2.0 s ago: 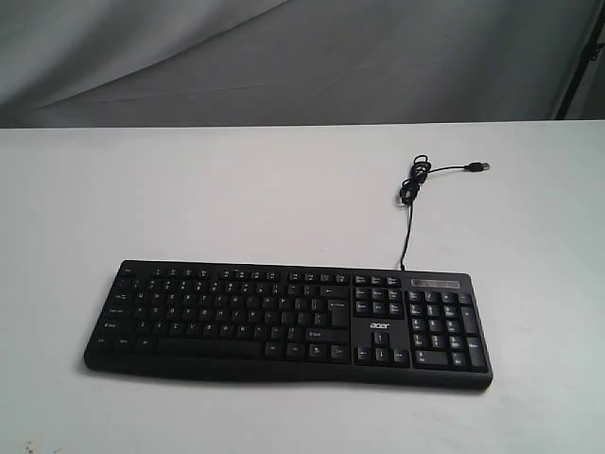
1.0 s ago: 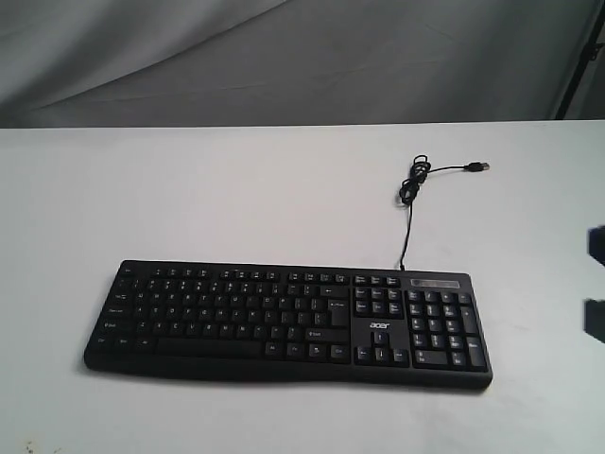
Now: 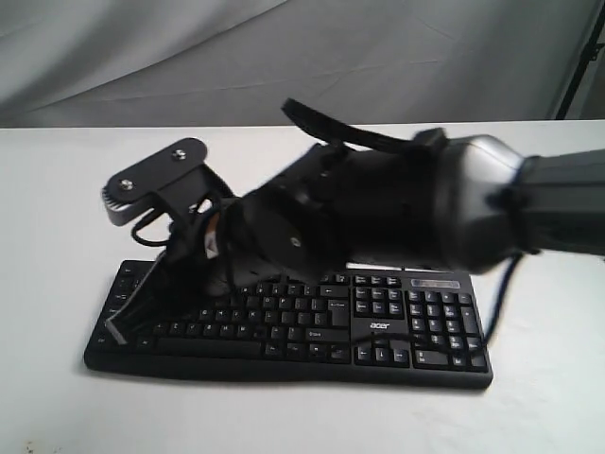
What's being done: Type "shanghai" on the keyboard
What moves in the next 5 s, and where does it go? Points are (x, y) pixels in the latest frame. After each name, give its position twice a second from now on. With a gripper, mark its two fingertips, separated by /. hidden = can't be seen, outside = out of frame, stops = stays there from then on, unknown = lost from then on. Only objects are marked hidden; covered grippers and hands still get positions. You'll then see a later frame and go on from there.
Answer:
robot's right gripper: (171, 281)/(171, 281) (141, 305)/(141, 305) (138, 308)/(138, 308) (145, 311)/(145, 311) (148, 309)/(148, 309) (174, 287)/(174, 287) (211, 302)/(211, 302) (211, 302)/(211, 302) (214, 310)/(214, 310) stops

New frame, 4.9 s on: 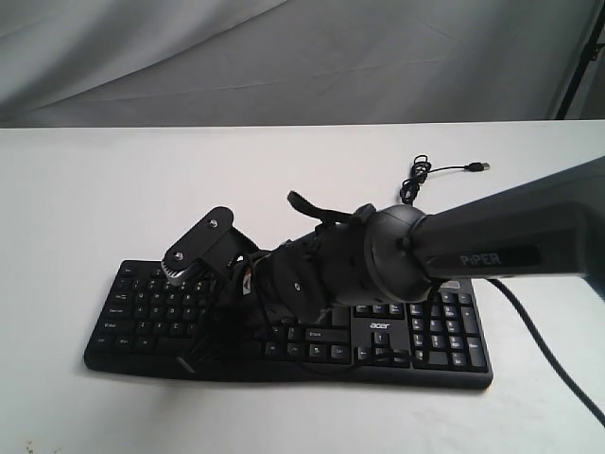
robot's right gripper: (215, 312)/(215, 312) (139, 286)/(139, 286) (130, 306)/(130, 306) (132, 308)/(132, 308) (135, 300)/(135, 300) (217, 320)/(217, 320) (219, 317)/(219, 317) (223, 326)/(223, 326) (210, 307)/(210, 307) (189, 314)/(189, 314) (194, 314)/(194, 314)

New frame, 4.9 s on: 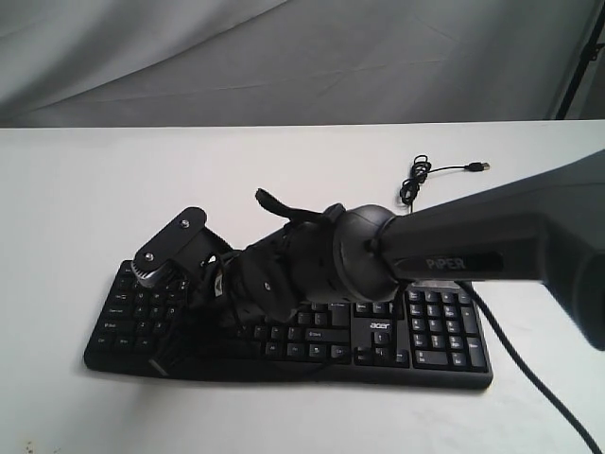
robot's right gripper: (191, 315)/(191, 315) (197, 315)/(197, 315) (197, 314)/(197, 314) (208, 301)/(208, 301) (213, 305)/(213, 305) (216, 313)/(216, 313) (214, 309)/(214, 309) (128, 300)/(128, 300) (122, 309)/(122, 309) (130, 309)/(130, 309) (132, 312)/(132, 312)

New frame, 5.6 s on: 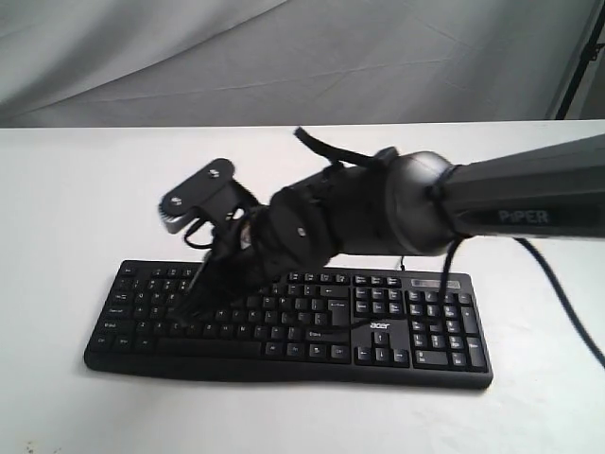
robot's right gripper: (213, 278)/(213, 278) (248, 288)/(248, 288) (245, 297)/(245, 297) (246, 300)/(246, 300) (281, 310)/(281, 310) (427, 360)/(427, 360) outside outside outside stops

